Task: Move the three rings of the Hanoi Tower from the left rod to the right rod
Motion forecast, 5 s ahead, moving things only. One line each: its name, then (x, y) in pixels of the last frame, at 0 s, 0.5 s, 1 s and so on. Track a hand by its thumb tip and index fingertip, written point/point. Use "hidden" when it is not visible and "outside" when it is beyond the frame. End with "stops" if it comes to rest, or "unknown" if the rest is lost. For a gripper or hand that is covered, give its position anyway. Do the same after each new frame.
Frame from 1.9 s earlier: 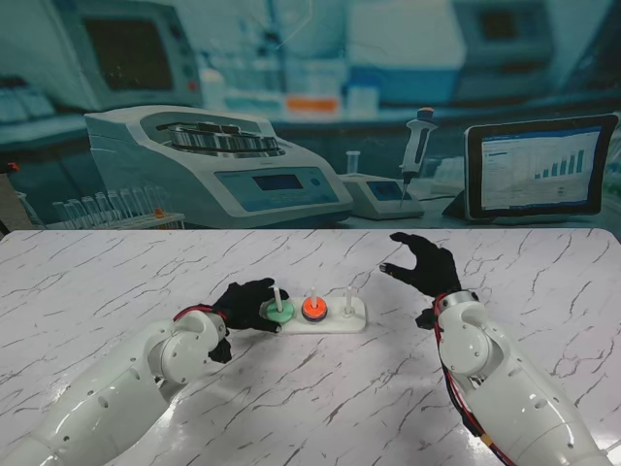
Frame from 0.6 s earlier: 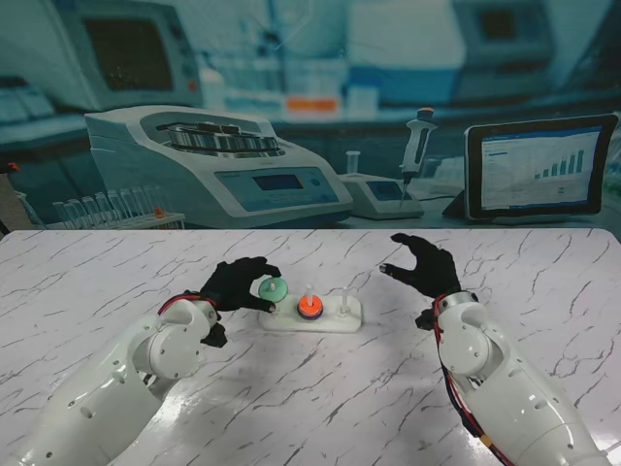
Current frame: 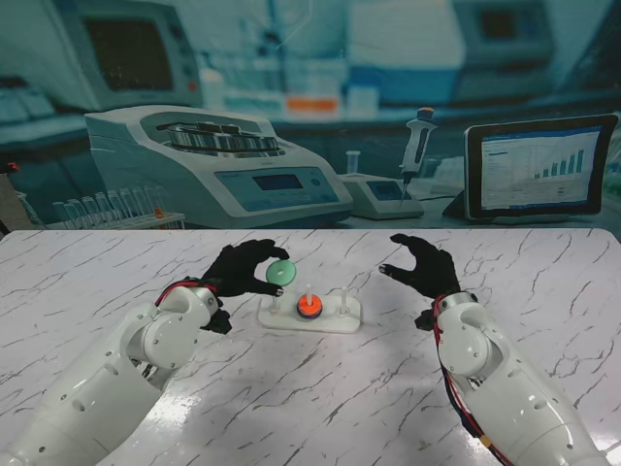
green ring: (280, 273) (311, 271) (333, 275) (344, 281) (343, 285) (342, 289) (343, 297) (343, 312) stops
left hand: (281, 292)/(288, 257) (310, 291)/(319, 257) (331, 294)/(342, 261) (342, 300)/(354, 267) (340, 303)/(352, 271) (339, 306)/(351, 275) (337, 312)/(352, 278) (331, 319)/(347, 277) (317, 317)/(329, 275) (304, 316)/(311, 273) (303, 320)/(312, 277)
right hand: (379, 268)/(391, 238) (383, 267)/(394, 238) (388, 267)/(399, 238) (392, 267)/(404, 238) (393, 266)/(406, 238) stops

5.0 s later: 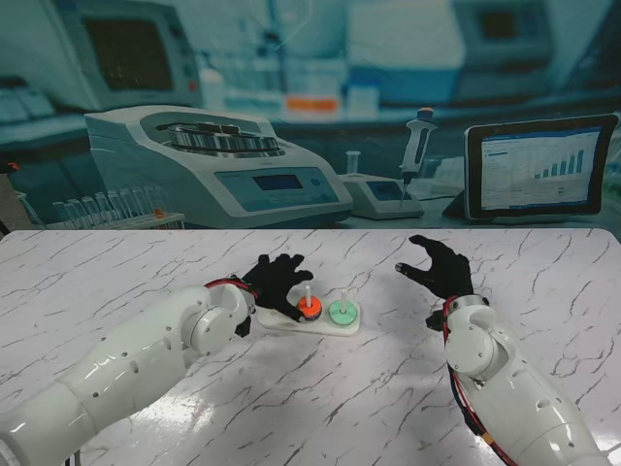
orange ring: (309, 306) (309, 306) (309, 306) (309, 303) (306, 291) (296, 274) (276, 272) (271, 283) (269, 293) (270, 305) (270, 308)
left hand: (303, 319)/(311, 277) (303, 324)/(315, 289) (303, 323)/(318, 293) (304, 318)/(319, 292) (301, 307)/(316, 279) (291, 290)/(306, 260) (273, 289)/(285, 259) (268, 299)/(278, 271) (267, 308)/(275, 279) (270, 312)/(280, 276) (285, 314)/(297, 277)

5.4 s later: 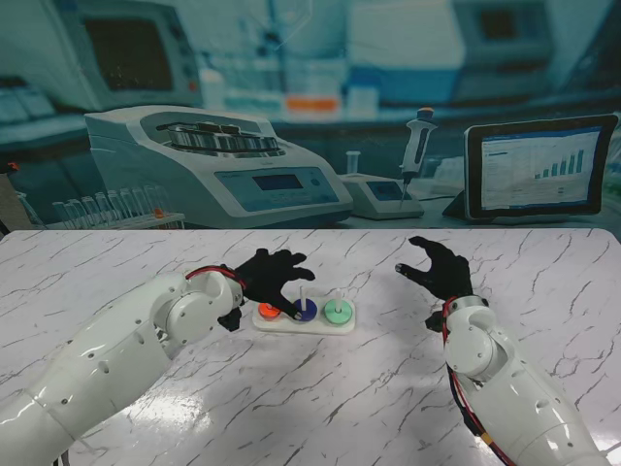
purple ring: (304, 310) (304, 310) (304, 310) (304, 310) (304, 310) (305, 309) (304, 307) (301, 298) (303, 288) (316, 286) (328, 285)
left hand: (300, 317)/(313, 278) (301, 319)/(315, 282) (300, 323)/(312, 287) (298, 327)/(312, 291) (296, 327)/(314, 294) (297, 324)/(316, 297) (297, 322)/(315, 295) (294, 313)/(311, 285) (296, 303)/(313, 275) (308, 302)/(325, 274) (320, 301)/(338, 272)

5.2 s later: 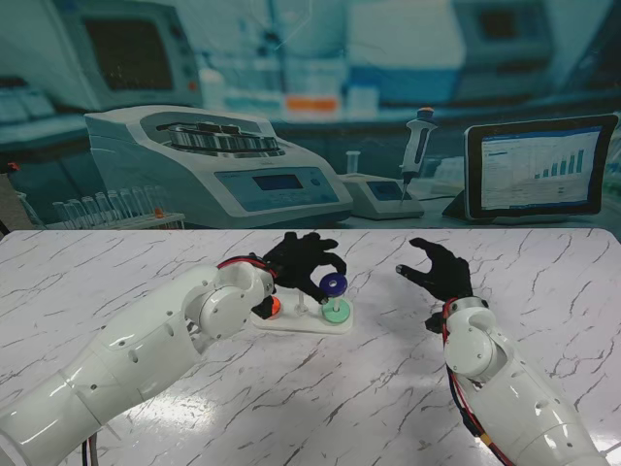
purple ring: (333, 284) (335, 287) (335, 290) (333, 294) (335, 294) (335, 304) stops
left hand: (325, 301)/(343, 272) (327, 303)/(344, 275) (327, 305)/(345, 279) (325, 309)/(344, 283) (328, 309)/(343, 283) (327, 314)/(346, 278) (313, 299)/(328, 258) (291, 286)/(301, 242) (269, 301)/(272, 258) (264, 314)/(264, 272) (263, 323)/(264, 282)

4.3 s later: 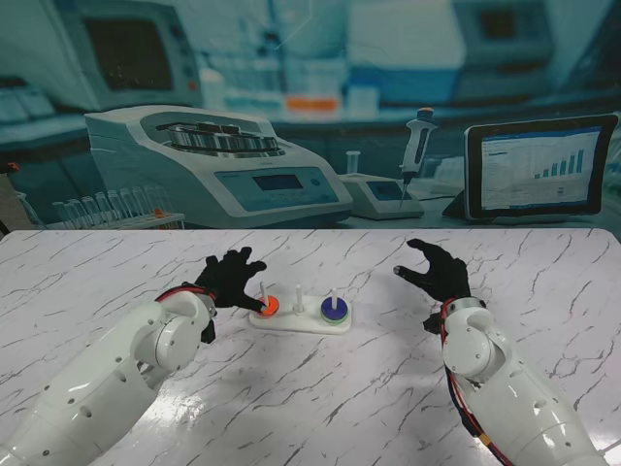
orange ring: (267, 306) (267, 306) (267, 306) (267, 306) (267, 306) (266, 304) (264, 300) (262, 295) (262, 284) (265, 278) (283, 270)
left hand: (265, 309)/(265, 266) (263, 322)/(263, 281) (264, 325)/(266, 284) (267, 326)/(270, 289) (268, 322)/(270, 290) (268, 319)/(269, 288) (265, 314)/(266, 285) (263, 310)/(263, 280) (264, 300)/(263, 271) (266, 294)/(267, 265) (284, 287)/(285, 256)

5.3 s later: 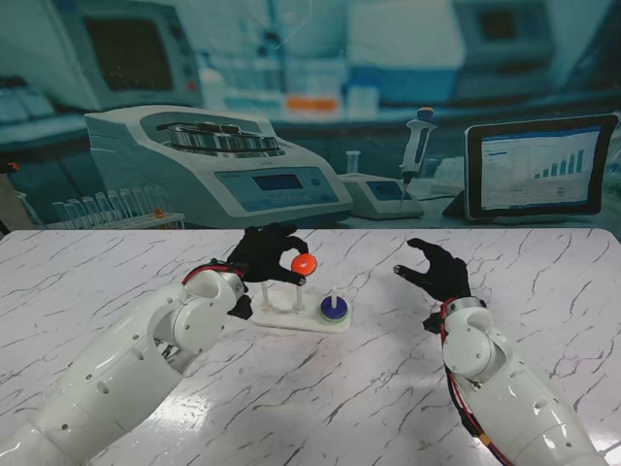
orange ring: (304, 264) (320, 272) (330, 278) (332, 282) (332, 285) (332, 286) (332, 289) (333, 300) stops
left hand: (304, 282)/(306, 251) (319, 289)/(322, 260) (328, 295)/(333, 266) (330, 298)/(335, 270) (331, 301)/(335, 273) (331, 302)/(336, 275) (331, 304)/(335, 277) (332, 306)/(336, 275) (329, 303)/(336, 267) (296, 276)/(294, 242) (265, 252)/(255, 221)

